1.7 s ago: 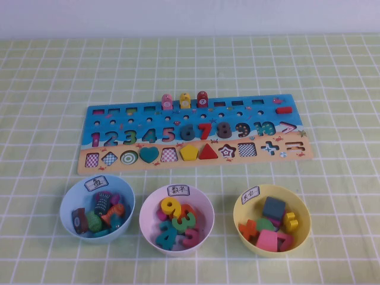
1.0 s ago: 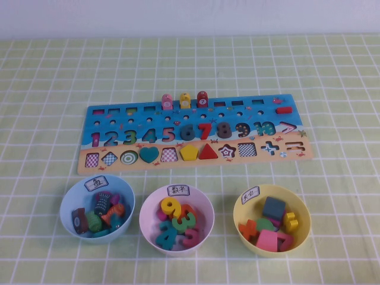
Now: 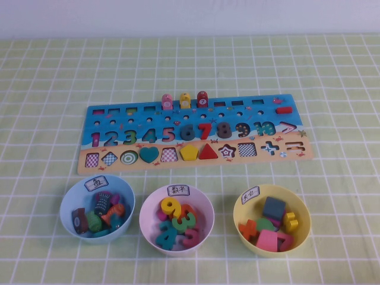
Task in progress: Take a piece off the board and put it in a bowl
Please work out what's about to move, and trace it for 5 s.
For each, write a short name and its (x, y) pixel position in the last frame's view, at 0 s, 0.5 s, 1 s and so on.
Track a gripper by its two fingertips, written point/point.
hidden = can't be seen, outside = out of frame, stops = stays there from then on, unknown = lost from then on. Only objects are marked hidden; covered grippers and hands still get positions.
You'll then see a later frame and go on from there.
teal heart piece: (149, 154) (149, 154) (149, 154) (149, 154) (149, 154) (149, 154) (149, 154) (149, 154) (147, 148) (144, 132) (124, 149)
robot's left gripper: outside outside (11, 162)/(11, 162) (77, 124)/(77, 124) (121, 127)/(121, 127) (129, 145)/(149, 155) (139, 150)/(162, 160) (143, 150)/(159, 157) (145, 145)/(159, 150) (140, 125)/(154, 132) (105, 146)/(121, 154)

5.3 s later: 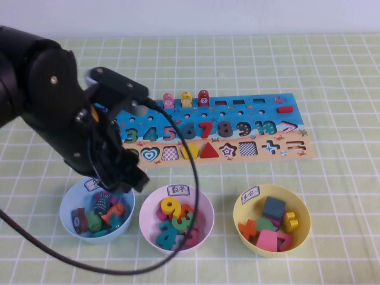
teal heart piece: (118, 186) hidden hidden (251, 215) stops
robot's left gripper: (109, 174)/(125, 185) (237, 192)/(249, 208) (255, 204)/(266, 220) (251, 136)/(259, 148) (180, 146)/(180, 146) (133, 191)/(133, 192) (101, 186)/(101, 186) (55, 202)/(55, 202) outside outside outside

